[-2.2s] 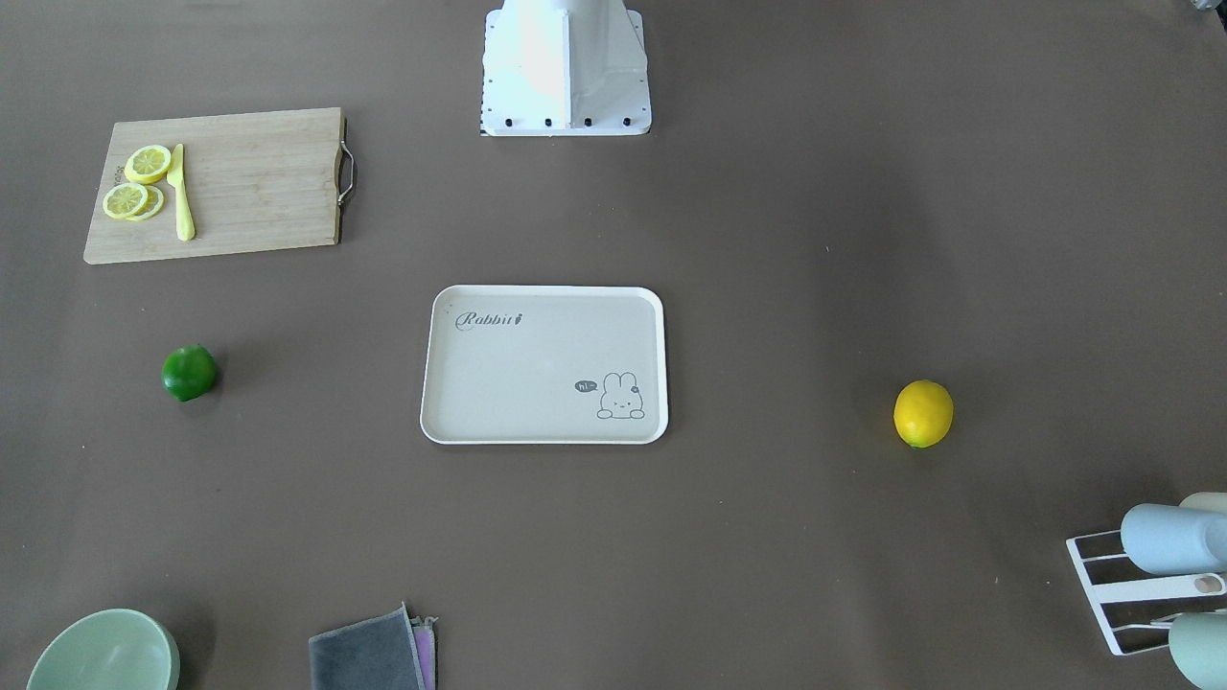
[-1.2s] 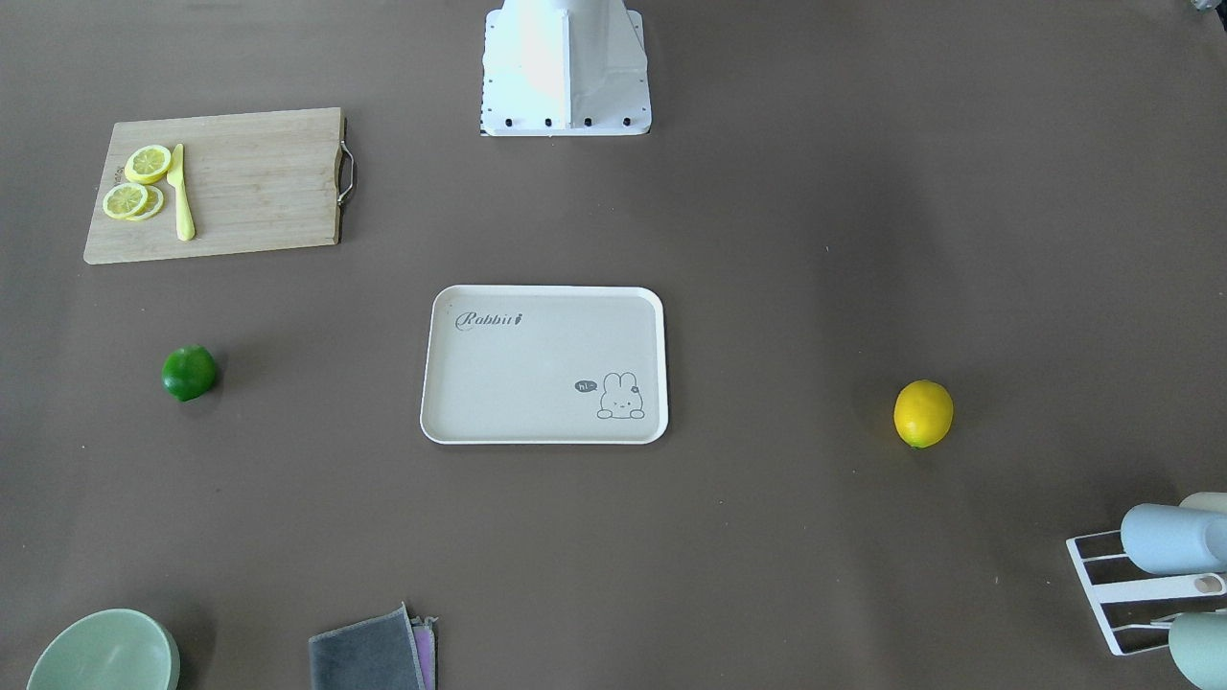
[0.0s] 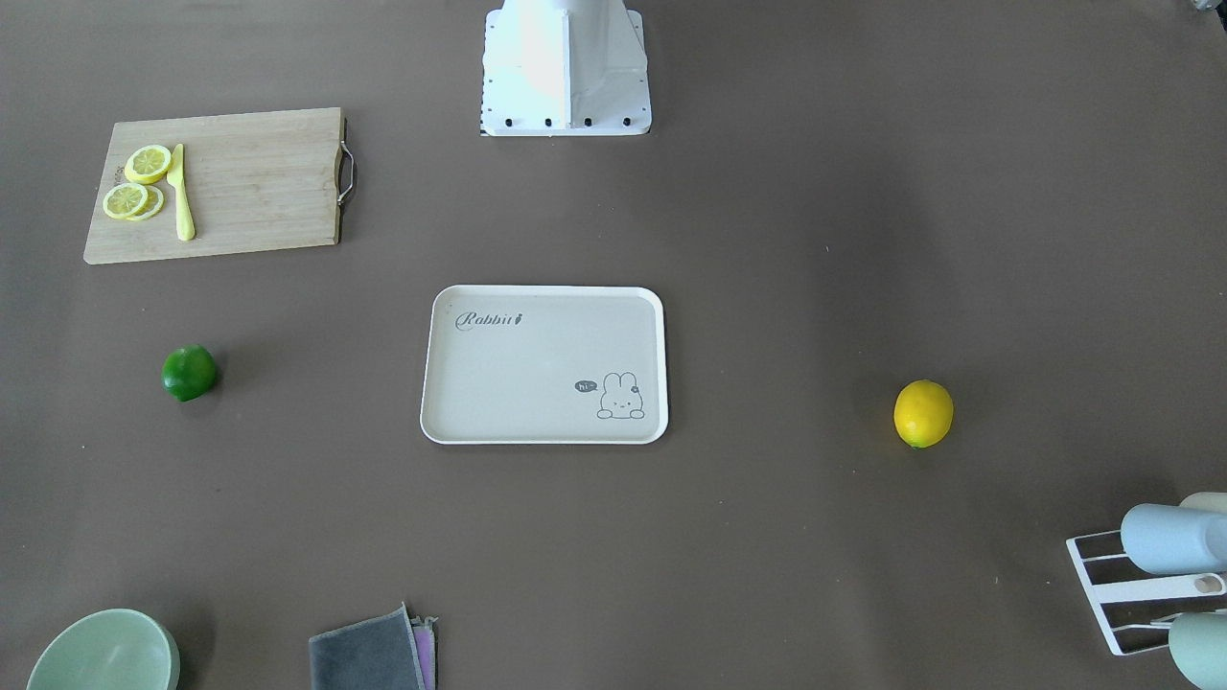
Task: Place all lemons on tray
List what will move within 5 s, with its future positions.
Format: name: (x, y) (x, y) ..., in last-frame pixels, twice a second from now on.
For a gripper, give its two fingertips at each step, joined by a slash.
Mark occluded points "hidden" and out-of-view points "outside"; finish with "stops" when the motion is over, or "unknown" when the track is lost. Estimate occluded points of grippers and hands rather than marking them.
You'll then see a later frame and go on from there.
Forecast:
green lime: (188, 374) (188, 374) (188, 374) (188, 374) (188, 374) (188, 374) (188, 374) (188, 374) (200, 372) (217, 368) (240, 365)
robot's left gripper: outside outside outside outside outside outside outside outside outside outside (1132, 386)/(1061, 363)
robot's right gripper: outside outside outside (37, 366)/outside (150, 363)/(70, 383) (190, 362)/(115, 379) (212, 361)/(139, 379) (223, 361)/(154, 377) (225, 369)/(182, 380) (235, 363)/(191, 375) (278, 358)/(234, 368)

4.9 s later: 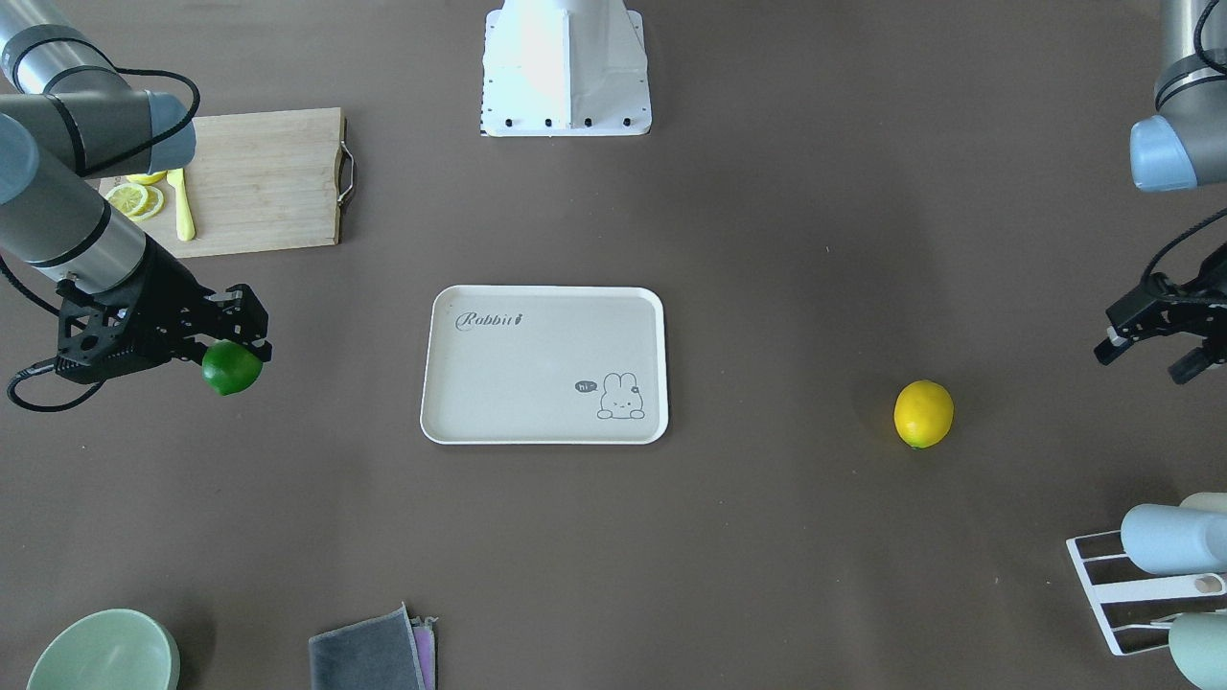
green lime: (230, 366) (266, 361) (302, 356) (336, 351) (365, 345) (391, 341) (413, 342) (436, 343) (455, 348) (469, 358) (483, 369)
yellow lemon: (922, 414) (922, 414) (922, 414) (923, 414) (927, 415) (901, 411) (831, 399) (761, 386) (702, 376) (657, 366) (612, 357)
robot's left gripper: (1170, 379)/(1099, 360) (1031, 413)/(959, 383) (971, 436)/(901, 407) (973, 433)/(904, 408) (972, 433)/(905, 410) (961, 431)/(899, 409) (965, 427)/(914, 408) (872, 410)/(819, 396) (688, 373)/(637, 364) (635, 368)/(586, 361) (634, 362)/(579, 354)
robot's right gripper: (267, 359)/(223, 369) (299, 355)/(255, 366) (340, 355)/(296, 365) (369, 349)/(325, 359) (405, 341)/(362, 352) (418, 340)/(375, 351) (421, 341)/(379, 352) (448, 339)/(405, 349) (489, 356)/(447, 364) (504, 367)/(462, 373) (515, 355)/(469, 361)

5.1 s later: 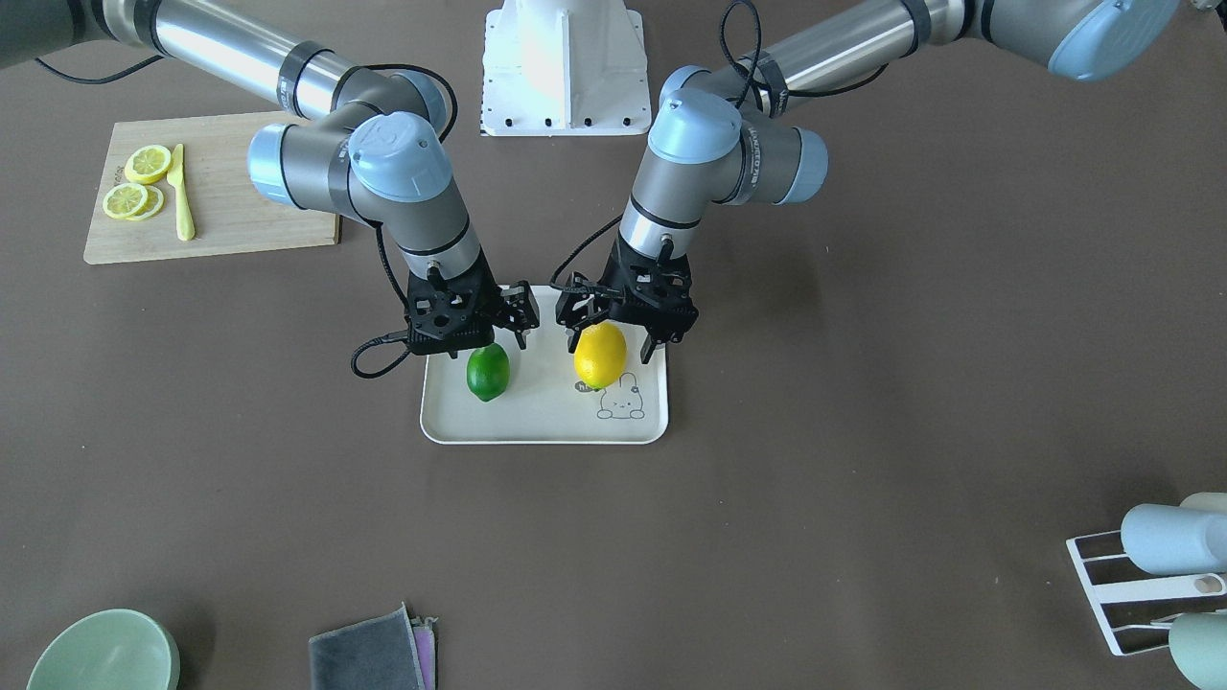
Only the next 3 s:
robot's left gripper: (640, 360)/(575, 350) (701, 379)/(624, 362) (880, 421)/(795, 400) (1058, 405)/(974, 388) outside/(1221, 334) outside outside
robot's right gripper: (520, 352)/(462, 359) (496, 367)/(424, 376) (330, 379)/(246, 401) (182, 396)/(88, 420) outside outside outside

